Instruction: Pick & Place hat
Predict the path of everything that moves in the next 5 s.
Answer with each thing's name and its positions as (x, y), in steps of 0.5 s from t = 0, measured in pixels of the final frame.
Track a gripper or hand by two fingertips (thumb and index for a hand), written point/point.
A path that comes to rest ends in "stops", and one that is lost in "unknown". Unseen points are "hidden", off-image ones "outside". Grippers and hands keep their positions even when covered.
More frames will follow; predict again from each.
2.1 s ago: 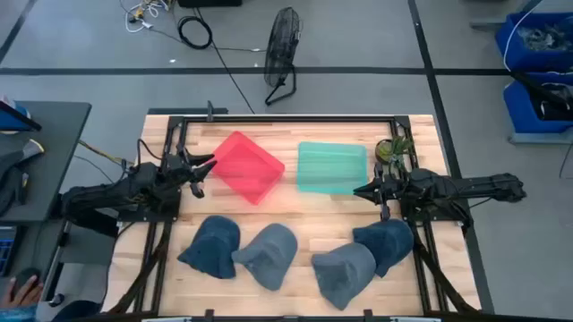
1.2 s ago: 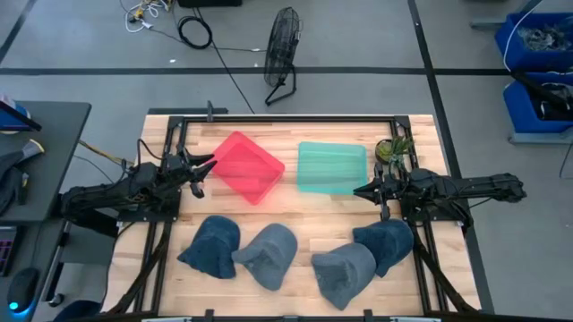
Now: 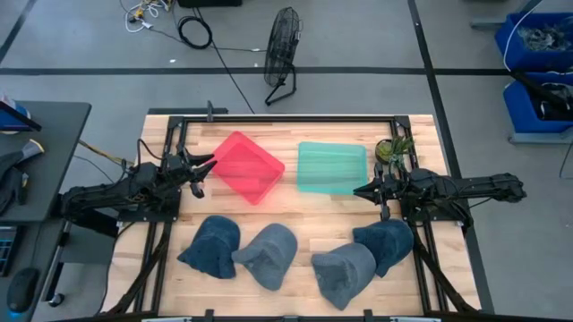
robot's left gripper: (214, 156)/(217, 162) (214, 156)/(217, 162) (214, 156)/(217, 162) (214, 156)/(217, 162) (214, 156)/(217, 162) (215, 157)/(217, 162) (219, 178)/(218, 184) (228, 182)/(224, 198) (252, 231)/(245, 244) (248, 243)/(242, 256) (225, 237)/(221, 248)
robot's right gripper: (353, 194)/(353, 191) (353, 194)/(353, 191) (353, 194)/(353, 191) (353, 194)/(353, 191) (353, 194)/(353, 191) (353, 194)/(353, 191) (356, 184)/(356, 182) (356, 171)/(357, 170) stops

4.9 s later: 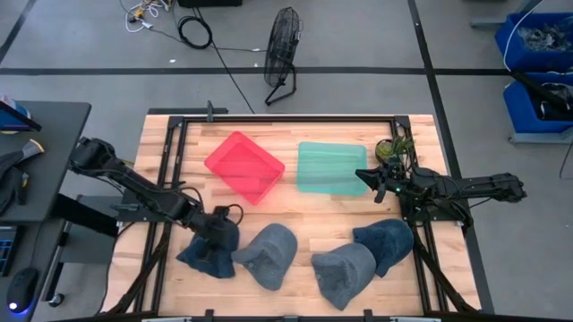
navy blue cap: (210, 249) (205, 247) (206, 244) (223, 228) (243, 182) (246, 159) (242, 160) (238, 161) (239, 164) (242, 166) (246, 169)
grey cap: (268, 256) (268, 256) (268, 256) (281, 253) (289, 250) stops
robot's left gripper: (228, 237)/(224, 249) (211, 234)/(206, 246) (205, 229)/(203, 236) (220, 227)/(220, 227) (236, 174)/(236, 175) (237, 144)/(238, 145) (234, 152)/(234, 153) (231, 157)/(231, 158) (228, 158)/(229, 159) (235, 157)/(238, 160) (232, 150)/(234, 152)

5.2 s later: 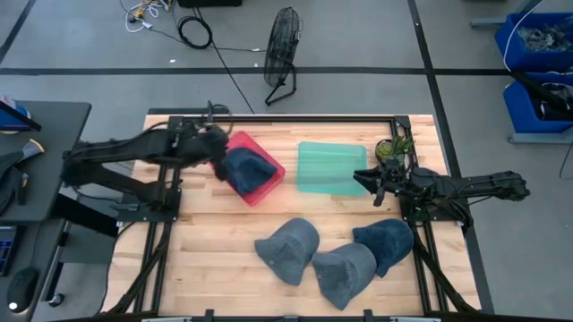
navy blue cap: (385, 245) (385, 245) (385, 245) (385, 245) (385, 245) (382, 245) (357, 237) (309, 209) (287, 190) (285, 186) (278, 181)
grey cap: (289, 250) (289, 250) (289, 250) (289, 250) (289, 250) (289, 250) (283, 250) (272, 250) stops
grey cap: (344, 274) (344, 274) (344, 274) (344, 274) (344, 274) (343, 274) (332, 277) (314, 279) stops
robot's left gripper: (225, 145)/(227, 147) (227, 161)/(228, 163) (228, 161)/(229, 162) (228, 161)/(229, 162) (228, 161)/(229, 163) (226, 161)/(227, 163) (228, 161)/(229, 163) (249, 173)/(250, 175) (269, 174)/(270, 184) (281, 177)/(281, 188) (281, 173)/(282, 184)
robot's right gripper: (353, 176)/(354, 172) (358, 173)/(358, 166) (342, 207)/(344, 199) (380, 240)/(388, 235) (389, 240)/(397, 236) (388, 240)/(389, 240) (361, 234)/(361, 234) (313, 203)/(313, 203) (297, 186)/(297, 186) (292, 183)/(293, 183) (286, 186)/(286, 186)

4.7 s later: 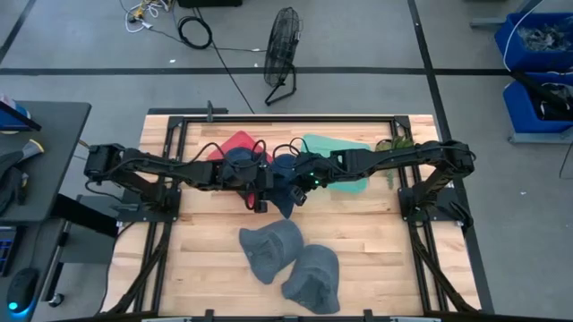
navy blue cap: (284, 184) (274, 179) (265, 173) (247, 164) stops
grey cap: (313, 279) (313, 279) (313, 279) (313, 279) (313, 279) (313, 279) (313, 279) (313, 279) (313, 279) (312, 277) (312, 267)
robot's left gripper: (282, 178)/(282, 189) (281, 174)/(281, 182) (271, 173)/(271, 173) (233, 157)/(234, 157) (237, 158)/(238, 158) (239, 162)/(242, 162) (238, 153)/(241, 156) (241, 179)/(241, 183) stops
robot's right gripper: (291, 183)/(291, 182) (286, 187)/(286, 187) (289, 187)/(290, 184) (298, 192)/(302, 184) (298, 192)/(302, 185) (298, 193)/(302, 186) (298, 196)/(302, 189) (305, 229)/(308, 221) (311, 284)/(309, 274) (310, 275)/(309, 266) (309, 270)/(308, 255)

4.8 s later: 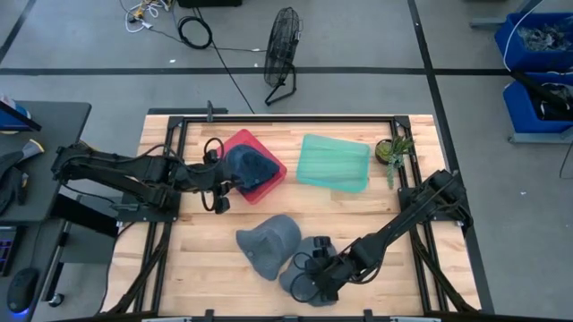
grey cap: (310, 273) (315, 258) (320, 243) (341, 165) (338, 157) (339, 162) stops
robot's right gripper: (309, 277)/(308, 264) (313, 270)/(311, 256) (320, 232)/(321, 230) (353, 156)/(354, 156) (349, 152)/(350, 152) (350, 158)/(351, 158) (342, 160)/(349, 157) (302, 169)/(306, 164) (284, 213)/(287, 206) (266, 238)/(269, 226) (268, 232)/(272, 223)

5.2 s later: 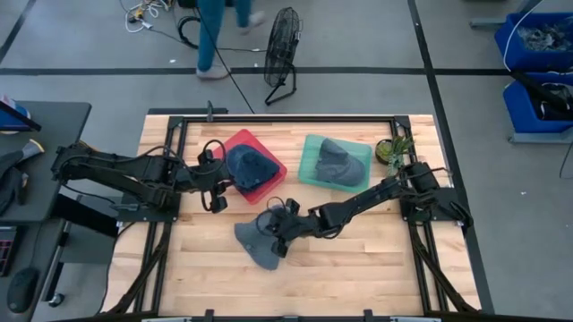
grey cap: (266, 237) (266, 237) (266, 237) (269, 233) (296, 196) (317, 170) (325, 165) (332, 160) stops
human hand on the right: outside outside outside (438, 29)/(432, 31) (473, 65)/(467, 68) outside outside outside outside outside outside
robot's left gripper: (233, 178)/(234, 182) (233, 178)/(234, 182) (233, 178)/(234, 182) (233, 178)/(234, 182) (232, 178)/(234, 182) (232, 178)/(234, 182) (232, 178)/(234, 182) (232, 178)/(234, 182) (233, 178)/(234, 182) (217, 168)/(219, 172) (208, 168)/(209, 173)
robot's right gripper: (267, 229)/(267, 228) (272, 223)/(272, 222) (266, 232)/(270, 221) (270, 224)/(273, 219) (291, 199)/(291, 198) (339, 150)/(340, 150) (343, 154)/(343, 154) (342, 161)/(342, 161) (331, 148)/(335, 146) (325, 145)/(329, 141) (330, 190)/(330, 184)

